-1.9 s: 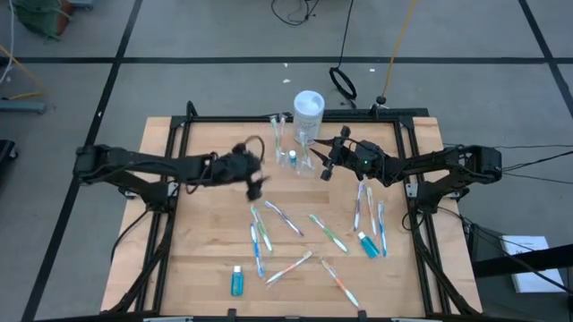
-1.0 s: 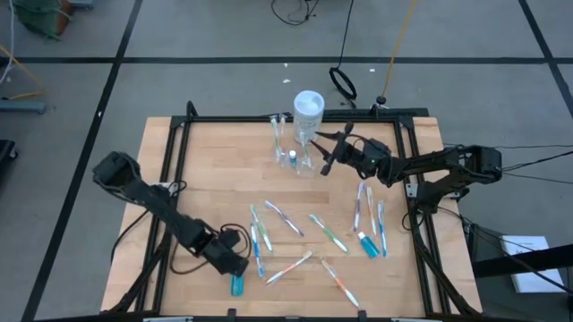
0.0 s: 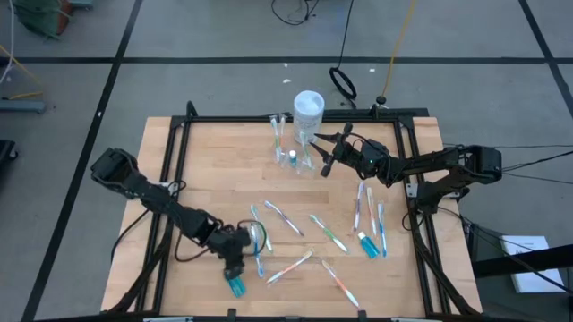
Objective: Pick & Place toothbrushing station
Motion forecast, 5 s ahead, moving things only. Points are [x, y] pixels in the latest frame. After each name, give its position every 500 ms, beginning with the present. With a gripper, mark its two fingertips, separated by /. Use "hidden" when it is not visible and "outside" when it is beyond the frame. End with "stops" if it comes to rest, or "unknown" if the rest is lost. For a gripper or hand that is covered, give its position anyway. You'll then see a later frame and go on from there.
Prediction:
teal mouthwash bottle: [235, 284] [241, 283] [247, 281] [251, 281] [252, 282] [253, 282] [258, 276] [265, 233] [273, 182] [287, 157] [286, 159]
robot's left gripper: [242, 259]/[244, 266] [233, 269]/[228, 278] [237, 269]/[231, 276] [242, 269]/[239, 278] [247, 276]/[244, 286] [245, 277]/[242, 286] [248, 276]/[246, 281] [271, 207]/[269, 210] [274, 153]/[271, 154] [281, 144]/[276, 143] [283, 150]/[278, 148]
robot's right gripper: [311, 142]/[315, 134] [311, 143]/[314, 136] [311, 144]/[314, 137] [311, 146]/[314, 139] [311, 146]/[314, 139] [311, 146]/[314, 139] [311, 146]/[314, 139] [311, 147]/[314, 140] [313, 162]/[316, 156] [311, 172]/[313, 165] [312, 173]/[314, 166]

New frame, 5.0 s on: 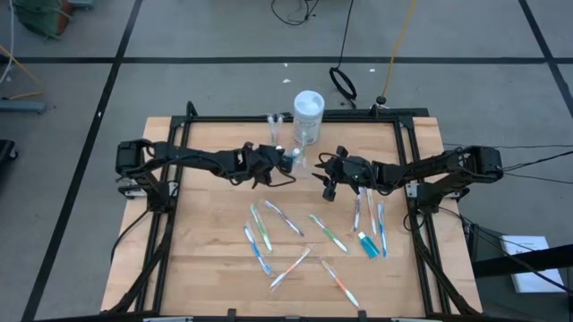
purple toothbrush: [358, 206] [358, 206] [358, 206] [358, 206] [358, 206] [358, 206] [359, 206] [358, 202] [346, 188] [324, 164] [311, 154]
orange toothbrush: [372, 210] [372, 210] [372, 210] [372, 210] [372, 210] [372, 210] [372, 210] [372, 210] [388, 203] [398, 199] [398, 199]
blue toothbrush: [382, 229] [382, 229] [382, 229] [382, 229] [382, 229] [382, 229] [382, 229] [382, 229] [397, 226] [407, 224] [407, 224]
robot's left gripper: [283, 150]/[278, 148] [288, 156]/[281, 155] [301, 155]/[295, 159] [273, 131]/[275, 141] [240, 143]/[245, 152] [240, 151]/[245, 160] [241, 150]/[245, 160] [245, 147]/[249, 156] [246, 146]/[250, 156] [248, 144]/[252, 154] [251, 141]/[254, 151]
robot's right gripper: [312, 173]/[314, 166] [312, 173]/[314, 166] [312, 173]/[314, 166] [312, 173]/[314, 166] [312, 174]/[315, 166] [343, 182]/[348, 176] [358, 196]/[364, 193] [355, 195]/[361, 191] [347, 191]/[347, 191] [330, 149]/[330, 149] [297, 140]/[297, 140]

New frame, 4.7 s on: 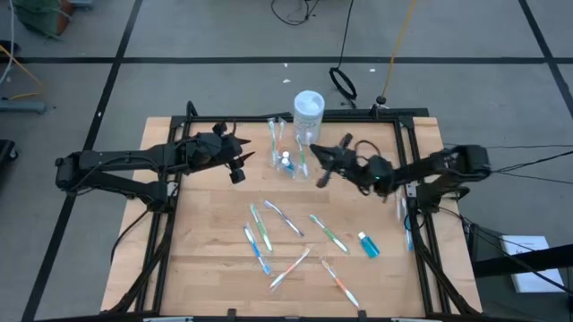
purple toothbrush: [315, 153] [308, 154] [304, 155] stops
orange toothbrush: [398, 199] [398, 199] [398, 199] [398, 199] [398, 199] [398, 199] [398, 199] [398, 199] [398, 199] [397, 197] [378, 195]
robot's right gripper: [311, 144]/[311, 144] [299, 144]/[299, 144] [307, 153]/[307, 152] [303, 166]/[308, 161] [315, 176]/[322, 166] [353, 186]/[360, 179] [378, 191]/[387, 185] [388, 194]/[396, 189] [396, 196]/[404, 190] [397, 197]/[399, 195] [381, 194]/[381, 194]

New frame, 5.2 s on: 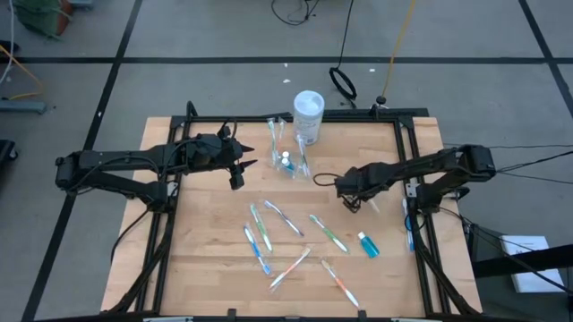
orange toothbrush: [366, 194] [335, 177] [307, 163] [298, 157] [300, 155] [303, 156] stops
robot's left gripper: [254, 149]/[257, 160] [254, 149]/[257, 160] [257, 149]/[260, 158] [271, 151]/[274, 160] [268, 150]/[271, 160] [268, 150]/[271, 160] [268, 149]/[271, 159] [268, 149]/[272, 159] [270, 147]/[273, 157] stops
robot's right gripper: [365, 189]/[365, 189] [322, 177]/[322, 177] [304, 166]/[304, 166] [298, 158]/[298, 158] [299, 153]/[299, 153] [308, 164]/[309, 163] [322, 179]/[327, 171] [370, 227]/[376, 222] [405, 242]/[413, 239] [406, 238]/[413, 236] [406, 237]/[413, 235]

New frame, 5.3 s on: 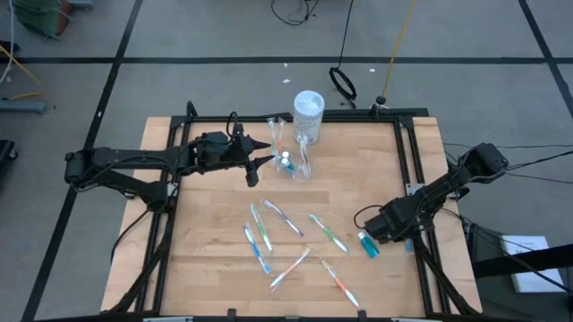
blue toothbrush: [406, 225] [405, 225] [383, 216] [359, 211] [335, 206] [314, 189] [303, 173] [299, 172] [298, 169] [303, 169] [300, 164]
robot's left gripper: [271, 145]/[274, 155] [271, 145]/[274, 155] [271, 145]/[274, 155] [271, 145]/[274, 155] [271, 145]/[274, 155] [280, 159]/[282, 169] [300, 166]/[301, 177] [307, 169]/[308, 180] [306, 163]/[308, 173] [309, 164]/[311, 171] [307, 163]/[308, 165]
robot's right gripper: [407, 237]/[412, 235] [406, 238]/[407, 238] [391, 231]/[392, 231] [364, 230]/[365, 230] [335, 214]/[336, 213] [310, 187]/[311, 185] [309, 177]/[309, 175] [308, 174]/[309, 173] [308, 174]/[308, 173] [303, 177]/[303, 175] [304, 177]/[306, 171]

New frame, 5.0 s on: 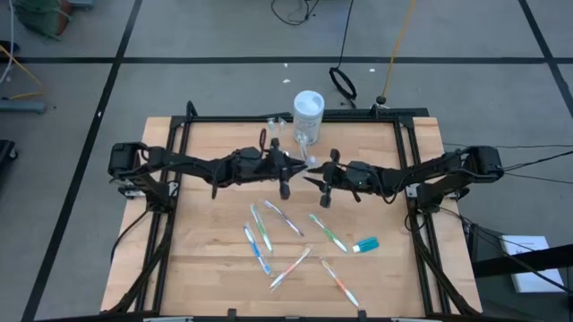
blue toothbrush: [300, 164] [293, 156] [286, 149] [281, 143] stops
robot's left gripper: [307, 163]/[308, 165] [279, 123]/[280, 124] [280, 137]/[280, 138] [280, 142]/[282, 145] [270, 142]/[276, 148] [265, 147]/[271, 158] [261, 195]/[260, 207] [255, 197]/[255, 209] [255, 201]/[255, 205] [261, 200]/[261, 202] [252, 211]/[251, 222]

